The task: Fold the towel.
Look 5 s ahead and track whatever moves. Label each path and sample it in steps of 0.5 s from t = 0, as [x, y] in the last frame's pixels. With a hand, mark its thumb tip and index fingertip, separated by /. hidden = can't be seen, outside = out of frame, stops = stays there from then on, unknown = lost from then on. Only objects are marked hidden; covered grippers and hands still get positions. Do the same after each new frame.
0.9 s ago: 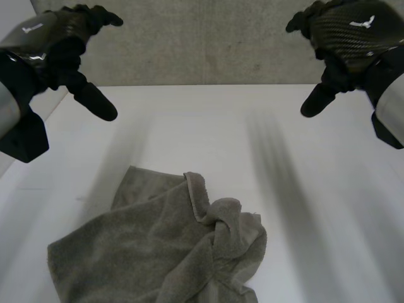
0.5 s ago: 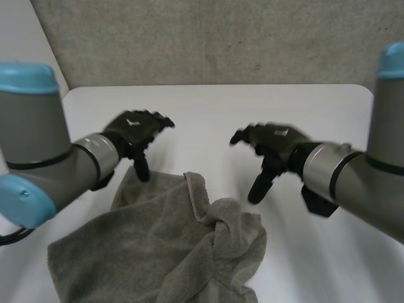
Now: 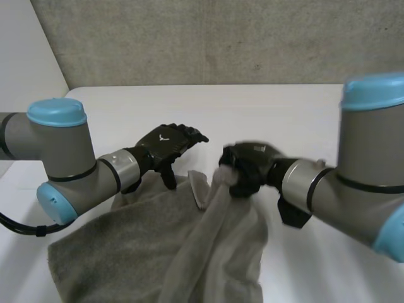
grey towel: [164, 240] [201, 229] [213, 142] [199, 39] [210, 115] [217, 142] [218, 145] [217, 146] [217, 144] [213, 141] [230, 131]
left robot hand: [172, 187]/[208, 140] [184, 187]/[203, 162] [137, 77]/[147, 63] [93, 4]/[98, 1] [136, 134]/[143, 123] [137, 161]/[145, 143] [134, 162]/[144, 144] [135, 165]/[144, 147] [133, 172]/[142, 153] [115, 152]/[124, 128] [144, 211]/[158, 163]
right robot hand: [232, 191]/[222, 167] [260, 146]/[239, 123] [283, 65]/[269, 48] [299, 7]/[293, 1] [273, 129]/[266, 117] [291, 175]/[283, 150] [301, 162]/[291, 139] [300, 156]/[290, 137] [314, 155]/[308, 139] [335, 136]/[333, 121] [333, 86]/[330, 68]

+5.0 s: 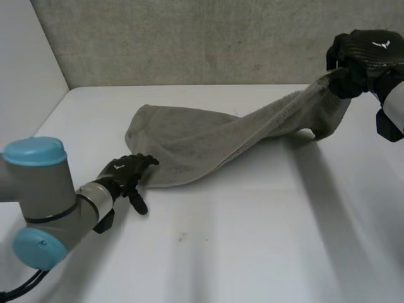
grey towel: [230, 131] [265, 117] [285, 101] [226, 173] [224, 127] [204, 39] [208, 119] [211, 154] [213, 156] [214, 155] [217, 163]
left robot hand: [144, 211]/[158, 163] [162, 191]/[171, 160] [148, 151]/[150, 134] [90, 140]/[101, 123] [110, 69]/[116, 52] [74, 29]/[81, 20] [105, 134]/[113, 121] [123, 185]/[139, 155] [128, 196]/[144, 157] [128, 189]/[138, 161] [122, 186]/[127, 172]
right robot hand: [333, 86]/[330, 68] [338, 45]/[335, 27] [351, 20]/[349, 3] [324, 159]/[312, 140] [326, 56]/[319, 39] [342, 31]/[337, 19] [332, 129]/[327, 116] [334, 169]/[330, 156] [341, 170]/[339, 157] [344, 170]/[341, 157] [348, 183]/[344, 170]

